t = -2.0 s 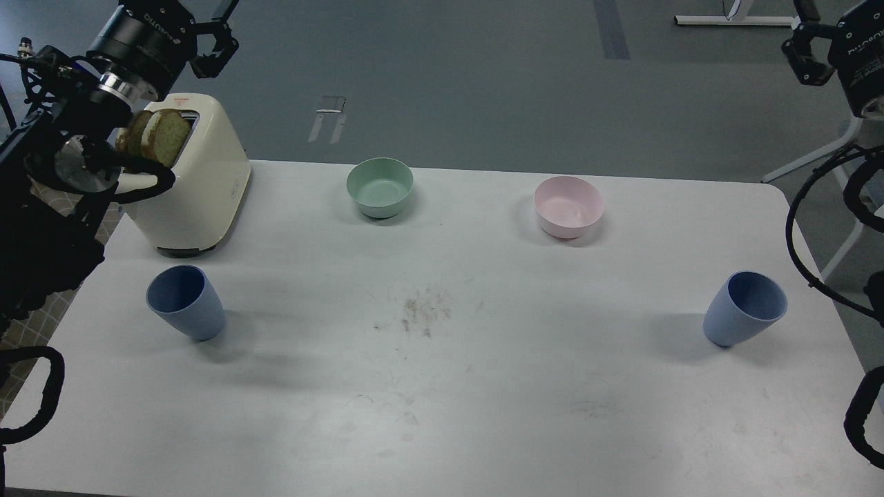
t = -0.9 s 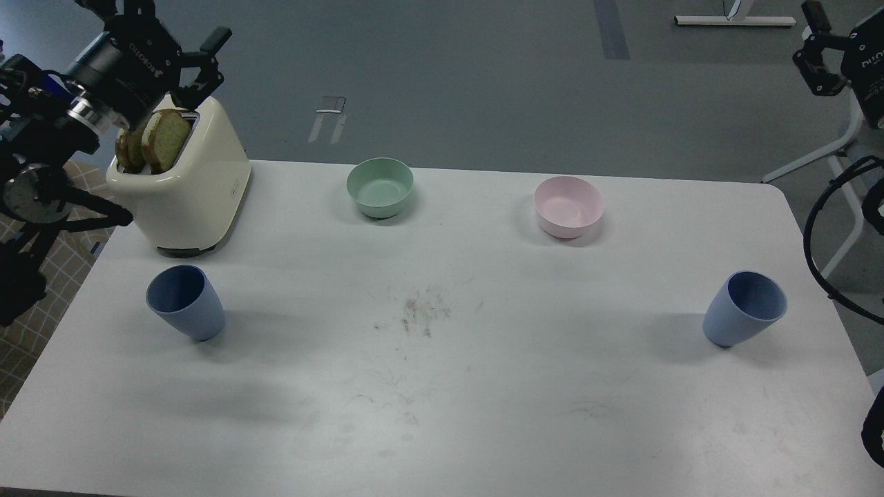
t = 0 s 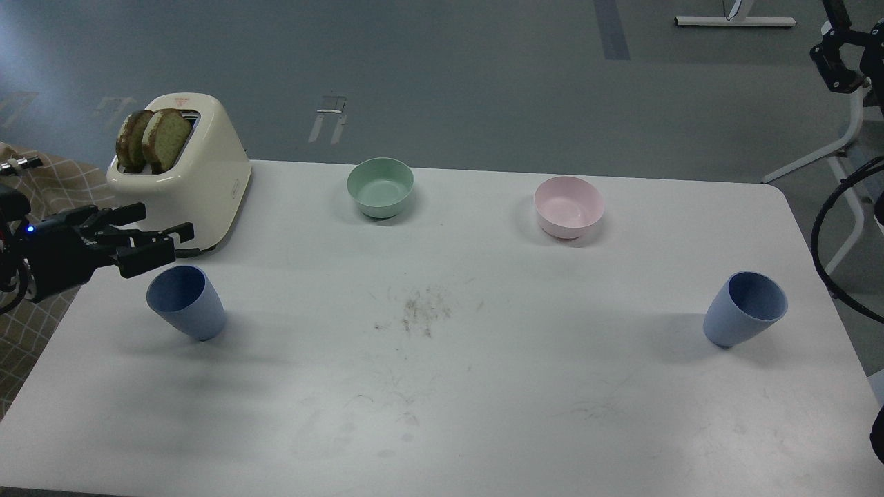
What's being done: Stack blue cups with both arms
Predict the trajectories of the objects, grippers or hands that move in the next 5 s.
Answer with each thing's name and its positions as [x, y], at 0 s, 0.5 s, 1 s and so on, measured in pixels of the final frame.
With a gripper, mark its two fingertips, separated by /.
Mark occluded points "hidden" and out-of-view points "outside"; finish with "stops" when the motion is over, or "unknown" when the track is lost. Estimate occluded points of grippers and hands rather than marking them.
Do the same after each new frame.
blue cup: [186, 302] [186, 302] [189, 302] [274, 279] [360, 256] [422, 281] [442, 301] [436, 276] [449, 279] stops
robot's left gripper: [195, 227]/[151, 211] [175, 271]/[140, 258] [163, 276]/[163, 276] [170, 248]/[170, 248] [324, 185]/[324, 185] [428, 256]/[428, 256] [437, 272]/[437, 272] [432, 244]/[432, 244] [447, 252]/[442, 243] [454, 240]/[424, 206] [400, 32]/[378, 59]
robot's right gripper: outside outside outside outside/[832, 4] outside/[841, 15] outside/[852, 36] outside/[854, 40] outside/[857, 41] outside/[856, 42] outside/[869, 47] outside

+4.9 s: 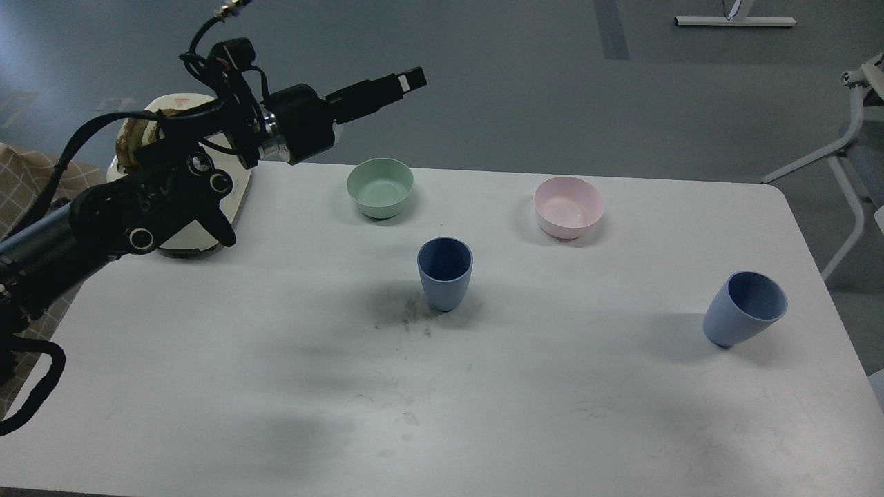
blue cup: [745, 309] [745, 309] [745, 309] [744, 309] [738, 299] [734, 250] [705, 126] [510, 163] [436, 197] [443, 218] [449, 239]
robot's left gripper: [421, 75]/[391, 88] outside outside outside outside outside outside outside outside outside outside
robot's right gripper: outside [807, 194]/[858, 205] [781, 254]/[839, 258] [764, 279]/[804, 282] [758, 285]/[766, 286] [760, 265]/[760, 265] [759, 86]/[759, 86] [496, 143]/[496, 143] [451, 186]/[451, 186] [456, 211]/[456, 211] [467, 222]/[467, 222]

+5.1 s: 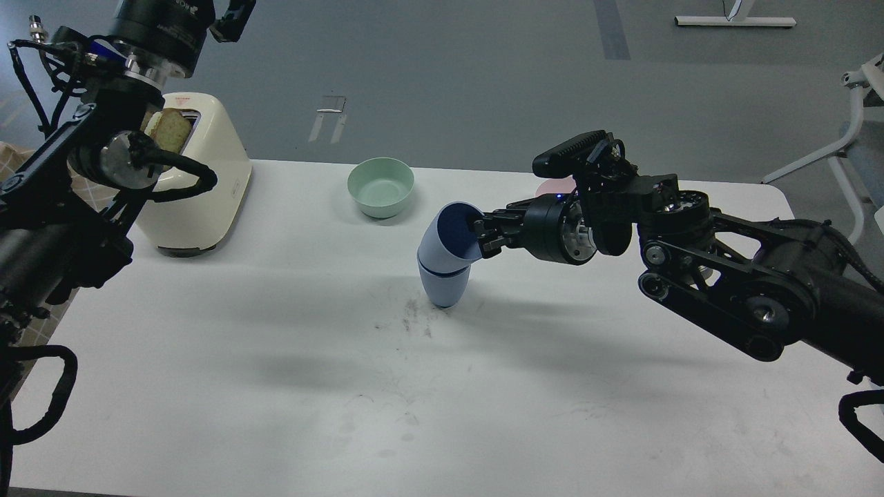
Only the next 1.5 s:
robot's right gripper: [465, 225]/[472, 221] [455, 229]/[479, 217] [488, 63]/[541, 65] outside

